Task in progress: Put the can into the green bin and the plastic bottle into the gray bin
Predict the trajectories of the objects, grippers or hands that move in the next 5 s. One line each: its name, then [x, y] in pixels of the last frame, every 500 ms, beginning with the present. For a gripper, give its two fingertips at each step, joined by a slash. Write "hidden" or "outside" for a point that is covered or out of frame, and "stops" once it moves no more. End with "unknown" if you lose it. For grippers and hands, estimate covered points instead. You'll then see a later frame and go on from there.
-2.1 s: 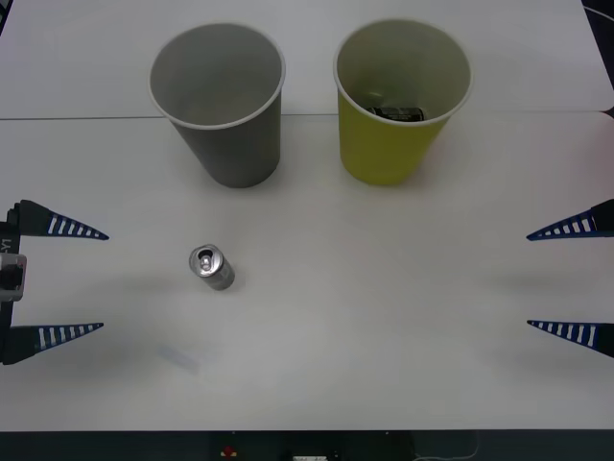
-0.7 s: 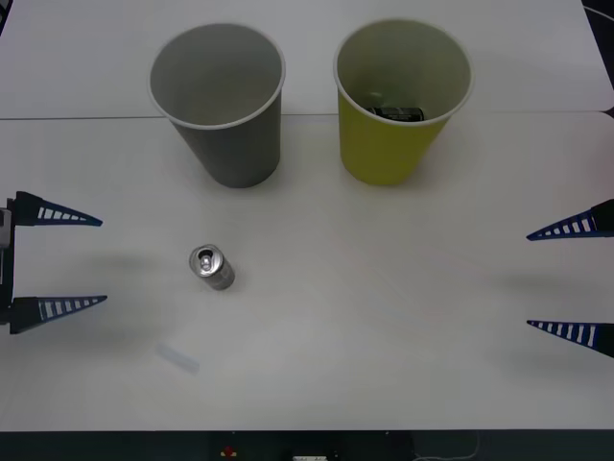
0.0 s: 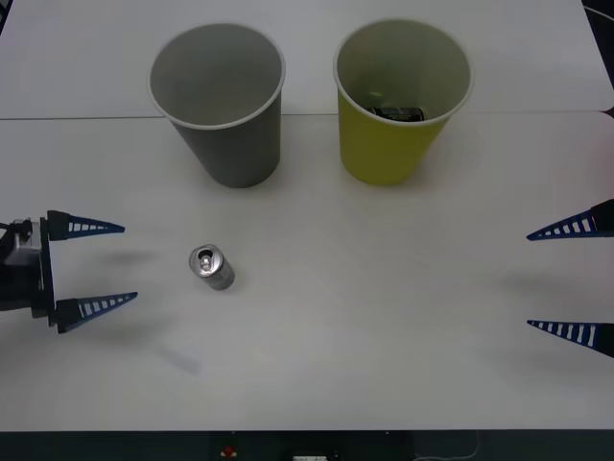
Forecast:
silver and black can: [212, 267] [212, 267] [212, 267] [212, 267] [212, 267] [212, 267] [211, 266] [217, 253] [223, 241] [242, 204] [262, 164]
robot's left gripper: [136, 290]/[125, 230] [162, 294]/[147, 240] [192, 292]/[169, 242] [217, 289]/[192, 242] [240, 283]/[213, 237] [234, 268]/[223, 249] [230, 261]/[229, 258] [223, 252]/[222, 249] [243, 239]/[242, 236] [266, 215]/[264, 212] [286, 177]/[284, 174]

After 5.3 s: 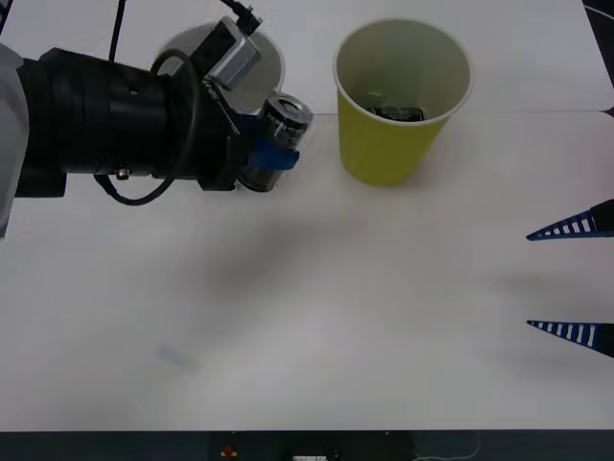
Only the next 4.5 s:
silver and black can: [273, 142] [320, 105] [366, 67] [409, 33] [412, 42] [392, 86] [388, 94] stops
robot's left gripper: [296, 147]/[294, 144] [345, 82]/[342, 79] [398, 40]/[396, 36] [421, 38]/[419, 35] [432, 52]/[418, 33] [434, 70]/[396, 12] [366, 103]/[332, 34] [271, 177]/[256, 102] [207, 231]/[202, 153] [157, 278]/[159, 202]

